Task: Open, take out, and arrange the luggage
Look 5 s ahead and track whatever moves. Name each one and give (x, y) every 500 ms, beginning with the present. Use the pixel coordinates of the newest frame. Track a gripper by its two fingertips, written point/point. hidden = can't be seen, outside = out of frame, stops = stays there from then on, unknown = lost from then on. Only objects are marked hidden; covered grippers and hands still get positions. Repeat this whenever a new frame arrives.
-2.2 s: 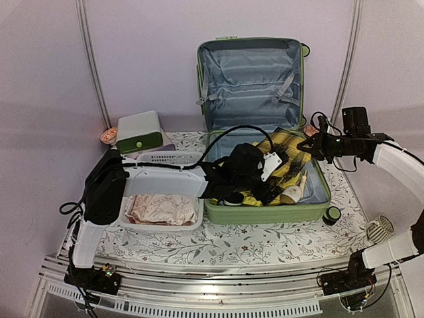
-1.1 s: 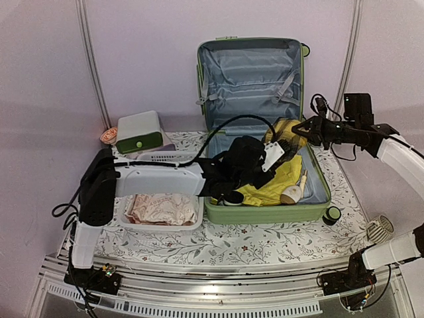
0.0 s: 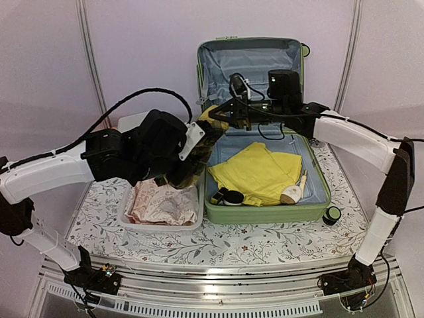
yellow and black plaid garment: (196, 150) (163, 165) (143, 177) (152, 186) (166, 193) stops
robot's left gripper: (191, 157)/(192, 158) (151, 169)/(152, 170) (135, 174)/(136, 175) (157, 176)/(158, 177) (178, 190)/(191, 198) (183, 165)/(199, 170) (178, 166)/(178, 166) (184, 200)/(184, 200) (177, 183)/(178, 183) (174, 192)/(174, 192) (188, 203)/(188, 203)
robot's right gripper: (210, 115)/(210, 116) (171, 130)/(172, 130) (159, 147)/(159, 147) (172, 147)/(173, 148) (189, 144)/(197, 151) (204, 123)/(216, 127) (227, 135)/(242, 135) (229, 141)/(244, 141) (229, 150)/(244, 150) (219, 159)/(233, 156) (220, 158)/(234, 156)

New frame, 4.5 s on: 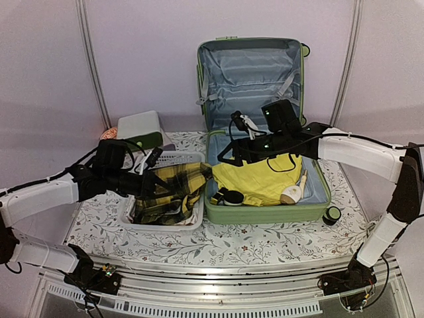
robot's left gripper: (175, 193)/(175, 193) (188, 206)/(188, 206) (177, 210)/(177, 210) (179, 177)/(182, 177) (196, 184)/(197, 184) (189, 188)/(189, 188) (186, 170)/(187, 170) (192, 181)/(193, 181) (187, 169)/(187, 169) (155, 164)/(172, 164) (173, 185)/(180, 188)
robot's right gripper: (219, 158)/(233, 156) (220, 158)/(234, 156) (220, 158)/(235, 156) (225, 155)/(241, 152) (227, 154)/(243, 151) (230, 153)/(245, 150) (232, 153)/(248, 151) (237, 156)/(253, 154) (242, 152)/(258, 150) (253, 145)/(271, 143) (252, 156)/(268, 152)

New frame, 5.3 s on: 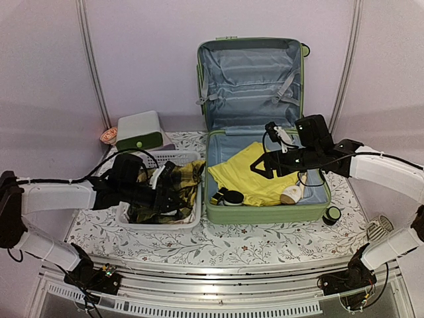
plain yellow garment: (258, 175) (258, 175) (258, 175) (258, 175) (260, 175) (259, 173) (257, 170) (256, 168) (255, 169) (251, 170) (235, 173)
robot's left gripper: (181, 204)/(186, 205) (181, 205)/(188, 208) (178, 176)/(188, 181) (169, 168)/(181, 171) (163, 166)/(175, 169) (165, 171)/(178, 174) (188, 169)/(201, 170) (234, 177)/(254, 178) (243, 177)/(263, 174) (247, 177)/(248, 177) (230, 179)/(231, 178)
robot's right gripper: (252, 168)/(266, 164) (240, 185)/(254, 181) (230, 177)/(245, 171) (216, 183)/(234, 173) (231, 177)/(233, 176) (252, 147)/(254, 147) (244, 151)/(247, 150) (237, 146)/(239, 145) (233, 148)/(235, 147) (230, 149)/(233, 149) (212, 140)/(221, 139)

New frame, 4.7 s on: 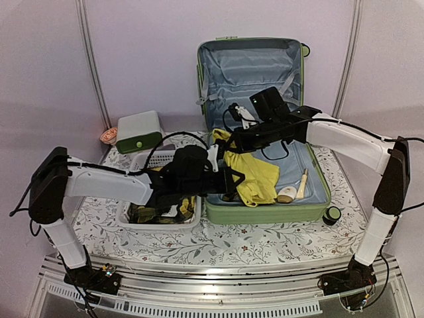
plain yellow garment: (248, 170) (223, 176) (196, 177) (173, 177) (167, 178) (161, 178) (160, 182) (164, 183) stops
robot's left gripper: (242, 178)/(243, 177) (212, 183)/(213, 183) (158, 179)/(159, 179) (135, 182)/(136, 182) (134, 182)/(135, 182) (128, 180)/(130, 180) (110, 161)/(126, 160) (146, 186)/(146, 186) (155, 187)/(155, 187) (180, 162)/(180, 162) (185, 174)/(185, 174)
robot's right gripper: (226, 148)/(228, 147) (208, 135)/(221, 135) (209, 137)/(222, 136) (207, 165)/(224, 163) (189, 191)/(194, 190) (178, 207)/(185, 205) (189, 199)/(204, 194) (206, 177)/(222, 173) (208, 181)/(223, 177) (221, 175)/(237, 172) (229, 175)/(245, 173)

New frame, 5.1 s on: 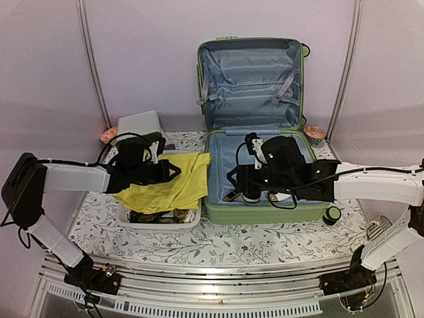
yellow and black plaid garment: (162, 195) (162, 195) (162, 195) (162, 195) (162, 195) (162, 195) (159, 195) (149, 193) (149, 193) (147, 193) (125, 190)
plain yellow garment: (166, 183) (166, 183) (166, 183) (166, 183) (166, 183) (166, 183) (162, 183) (151, 182) (151, 181) (148, 181) (125, 179)
white plastic basket: (161, 191) (161, 191) (161, 191) (161, 191) (161, 191) (161, 191) (157, 191) (148, 190) (148, 190) (147, 190) (125, 188)
robot's left gripper: (180, 171)/(181, 171) (158, 189)/(160, 189) (161, 175)/(163, 175) (191, 170)/(193, 170) (191, 166)/(191, 166) (194, 183)/(194, 183) (170, 186)/(170, 186) (164, 184)/(166, 184) (192, 187)/(192, 187) (195, 194)/(195, 194) (150, 195)/(150, 195)
robot's right gripper: (228, 176)/(244, 174) (221, 185)/(236, 182) (222, 183)/(238, 181) (224, 181)/(239, 179) (226, 180)/(242, 178) stops

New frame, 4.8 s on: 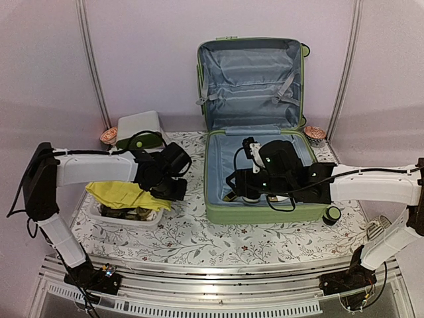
yellow and black plaid garment: (134, 191) (111, 188) (97, 187) stops
plain yellow garment: (134, 180) (112, 178) (99, 176) stops
white plastic basket: (134, 189) (111, 187) (97, 186) stops
green and purple drawer box: (144, 139) (144, 140) (143, 140) (143, 140) (143, 140) (143, 140) (143, 140) (153, 139) (163, 138) (170, 138) (174, 139)
robot's left gripper: (175, 196)/(175, 196) (136, 198)/(136, 198) (145, 190)/(145, 190) (144, 167)/(145, 167) (100, 137)/(120, 128) (100, 143)/(114, 131) (107, 135)/(120, 124) (118, 139)/(127, 130) (130, 136)/(137, 129) (146, 137)/(154, 131) (153, 142)/(163, 133)
robot's right gripper: (227, 180)/(243, 178) (228, 181)/(243, 179) (228, 181)/(243, 179) (226, 176)/(241, 174) (227, 172)/(243, 169) (223, 168)/(248, 163) (225, 162)/(250, 157) stops

